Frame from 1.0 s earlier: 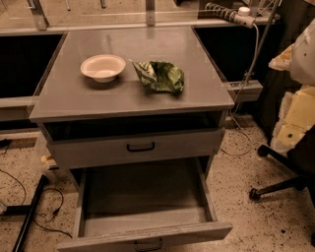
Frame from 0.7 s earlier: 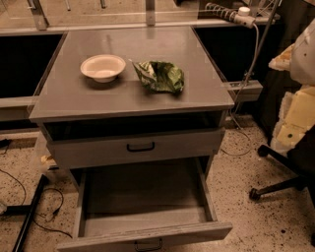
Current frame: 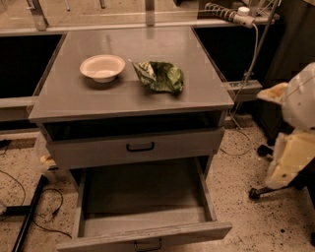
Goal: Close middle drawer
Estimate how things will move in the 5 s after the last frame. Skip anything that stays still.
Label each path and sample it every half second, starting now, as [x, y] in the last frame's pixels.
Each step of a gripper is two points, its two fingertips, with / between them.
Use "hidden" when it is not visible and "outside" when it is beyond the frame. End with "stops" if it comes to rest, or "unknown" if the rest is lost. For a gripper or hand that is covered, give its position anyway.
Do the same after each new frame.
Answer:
robot gripper: [257, 95]/[270, 186] [245, 142]/[251, 197] [240, 165]/[243, 190] [235, 175]/[237, 183] [223, 183]/[225, 190] [211, 189]/[212, 196] [206, 190]/[206, 195] [203, 200]/[204, 206] [200, 215]/[200, 221] [195, 231]/[195, 236] [192, 238]/[192, 243]

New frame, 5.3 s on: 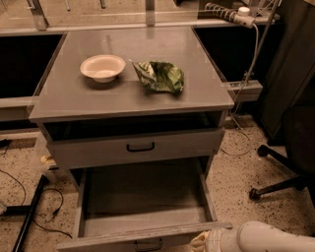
gray drawer with black handle: [145, 208] [145, 208] [145, 208] [145, 204] [144, 194] [144, 185] [143, 176] [143, 168] [142, 163] stops
robot gripper: [190, 243]/[191, 248] [190, 242]/[190, 247] [189, 242]/[190, 247] [190, 238]/[191, 247] [192, 226]/[195, 249] [191, 214]/[195, 241] [186, 201]/[188, 214] [182, 187]/[183, 191] [182, 180]/[183, 185] [184, 190]/[184, 200] [186, 200]/[185, 215]

